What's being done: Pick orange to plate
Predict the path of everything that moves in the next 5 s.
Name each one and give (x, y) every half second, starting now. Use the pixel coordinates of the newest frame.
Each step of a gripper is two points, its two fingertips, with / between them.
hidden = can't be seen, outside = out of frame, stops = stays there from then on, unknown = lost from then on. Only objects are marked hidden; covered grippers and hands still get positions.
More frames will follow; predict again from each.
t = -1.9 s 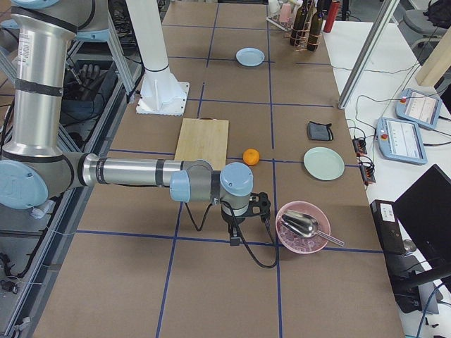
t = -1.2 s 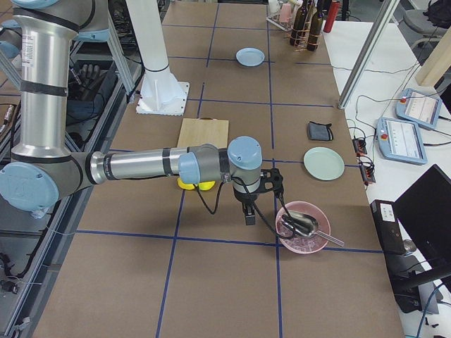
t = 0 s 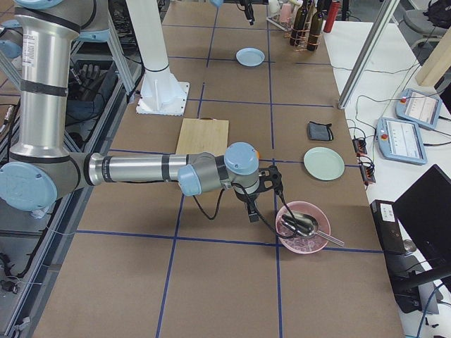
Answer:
light blue plate: (250, 57) (250, 57) (250, 57) (254, 61) (258, 65) (263, 70) (260, 78) (257, 86) (253, 94) (250, 101) (250, 101)
left gripper (foreground arm): (254, 222)/(254, 217) (253, 222)/(252, 218) (253, 223)/(252, 218) (253, 223)/(252, 218) (253, 223)/(252, 218) (253, 223)/(252, 218) (253, 223)/(252, 218) (253, 222)/(253, 217) (253, 222)/(253, 217) (255, 220)/(254, 215) (259, 210)/(258, 206)
right gripper (background arm): (252, 25)/(253, 22) (252, 46)/(254, 43) (253, 51)/(255, 48) (256, 54)/(257, 51) (258, 57)/(259, 55) (261, 61)/(261, 58) (259, 69)/(260, 67) (258, 73)/(259, 69) (256, 77)/(258, 72) (254, 80)/(256, 74) outside

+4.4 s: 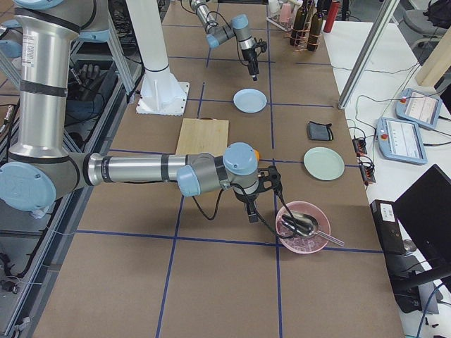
orange: (251, 157) hidden hidden hidden hidden (251, 157) (251, 157) (251, 157) (251, 157) (254, 148) (257, 135)
left gripper (foreground arm): (254, 222)/(253, 217) (258, 212)/(257, 207) (263, 202)/(262, 198) (263, 190)/(261, 185) (258, 176)/(257, 170) (253, 162)/(253, 154) (252, 161)/(251, 151) (252, 163)/(251, 152) (252, 165)/(251, 153) (255, 156)/(254, 143) (259, 143)/(257, 131)

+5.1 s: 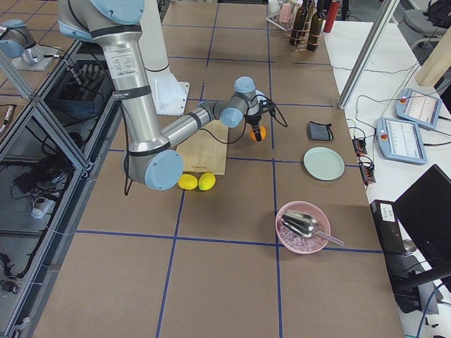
orange: (258, 133) (256, 114) (255, 97) (252, 98) (250, 99) hidden hidden hidden (250, 99) stops
left gripper (foreground arm): (259, 141)/(258, 129) (256, 121)/(256, 111) (253, 103)/(253, 94) (251, 104)/(251, 94) (250, 106)/(250, 97) (263, 117)/(265, 110) (277, 129)/(280, 123) (286, 148)/(291, 143) (273, 219)/(279, 215) (263, 240)/(265, 236) (254, 259)/(253, 254)

